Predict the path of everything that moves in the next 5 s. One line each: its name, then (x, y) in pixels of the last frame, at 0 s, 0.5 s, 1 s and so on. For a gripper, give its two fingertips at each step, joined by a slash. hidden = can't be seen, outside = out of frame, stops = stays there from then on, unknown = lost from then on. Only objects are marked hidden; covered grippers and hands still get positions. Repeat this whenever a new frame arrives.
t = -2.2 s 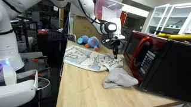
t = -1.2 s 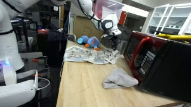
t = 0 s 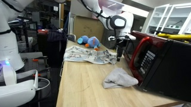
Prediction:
gripper: (118, 61)/(118, 58) (116, 64)/(116, 62) (111, 65)/(111, 63) (115, 64)/(115, 64) (119, 65)/(119, 64) (116, 61)/(116, 61) (110, 62)/(110, 62) (113, 62)/(113, 62) (115, 64)/(116, 64) (121, 67)/(121, 67) (120, 68)/(120, 66)

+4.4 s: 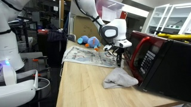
gripper: (119, 67)/(119, 66) (121, 68)/(121, 67) (118, 63)/(117, 59) (111, 58)/(109, 54) (97, 58)/(96, 53) (88, 58)/(87, 53) (82, 61)/(81, 55) (76, 61)/(76, 55) (73, 61)/(73, 56) (73, 59)/(73, 58) (72, 60)/(72, 60)

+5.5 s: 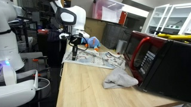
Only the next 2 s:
gripper: (74, 60)/(74, 60) (74, 61)/(74, 61) (72, 62)/(72, 62) (76, 62)/(75, 61) (91, 52)/(90, 48)

